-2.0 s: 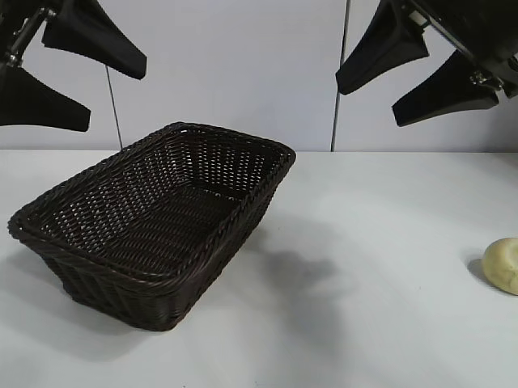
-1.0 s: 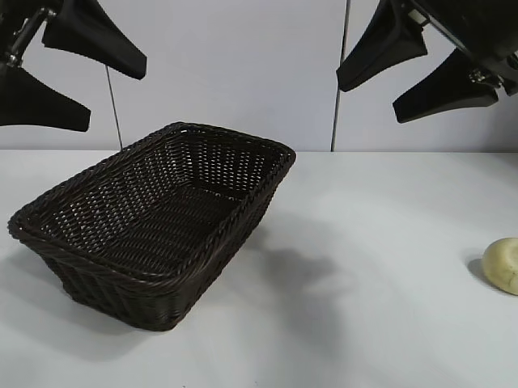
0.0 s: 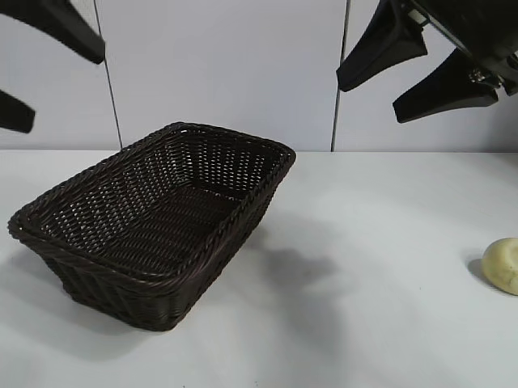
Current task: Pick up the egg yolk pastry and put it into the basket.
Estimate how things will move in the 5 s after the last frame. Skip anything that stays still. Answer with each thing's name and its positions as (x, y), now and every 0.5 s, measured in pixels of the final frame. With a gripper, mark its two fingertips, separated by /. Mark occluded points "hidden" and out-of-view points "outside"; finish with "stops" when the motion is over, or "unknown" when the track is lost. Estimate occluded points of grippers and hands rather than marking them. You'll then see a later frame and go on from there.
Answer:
dark brown wicker basket: (154, 224) (154, 224) (154, 224) (154, 224) (154, 224) (154, 224) (154, 224) (157, 226) (178, 224) (197, 173) (222, 181)
left gripper: (102, 55)/(32, 122) (34, 99)/(1, 176) (41, 114)/(0, 193) (41, 171)/(0, 248) (79, 222)/(0, 295) (98, 250)/(22, 323) (115, 261)/(44, 332) (99, 270)/(74, 302) (98, 259)/(85, 280) (89, 200)/(74, 207) (108, 186)/(87, 189)

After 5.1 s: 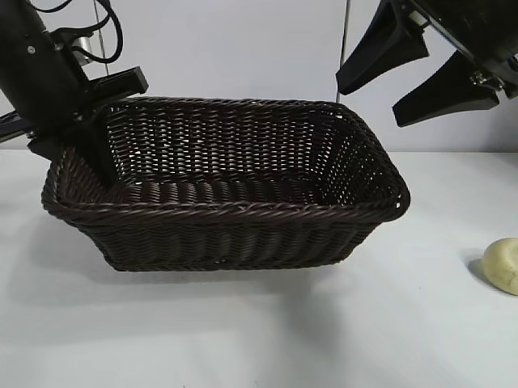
dark brown wicker basket: (226, 184) (221, 223) (223, 234) (222, 238) stops
left gripper: (112, 184)/(89, 188) (114, 218)/(91, 219) (118, 229)/(95, 226) (136, 198)/(82, 209) (146, 158)/(68, 174) (93, 125)/(13, 125) (0, 112)/(0, 112) outside outside outside outside

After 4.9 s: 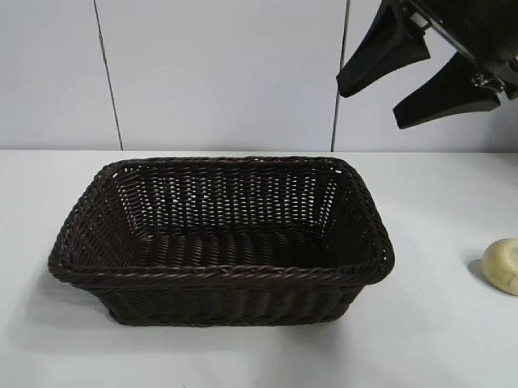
pale yellow egg yolk pastry: (510, 266) (510, 266) (510, 266) (510, 266) (510, 266) (510, 266) (511, 264) (508, 235) (499, 215) (468, 206) (436, 150)
right gripper: (340, 88)/(397, 120) (352, 83)/(410, 116) (457, 124)/(516, 139) (497, 158)/(516, 167) (477, 240)/(516, 245) (493, 254)/(516, 257) (508, 257)/(516, 260) (513, 226)/(516, 230) (506, 204)/(516, 210) (476, 193)/(488, 199) (440, 134)/(452, 139)

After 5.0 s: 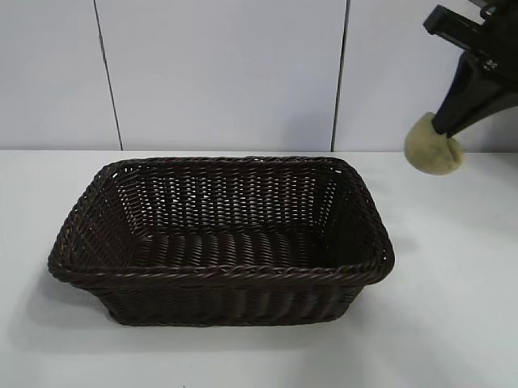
pale yellow egg yolk pastry: (434, 145) (279, 137) (225, 205) (230, 243) stops
right gripper: (437, 129)/(449, 134) (286, 121)/(296, 127) (226, 190)/(238, 194) (213, 195)/(248, 200) (214, 173)/(278, 183) (248, 133)/(316, 135) (345, 119)/(408, 119) (480, 115)/(516, 115) (512, 129)/(516, 129) outside outside

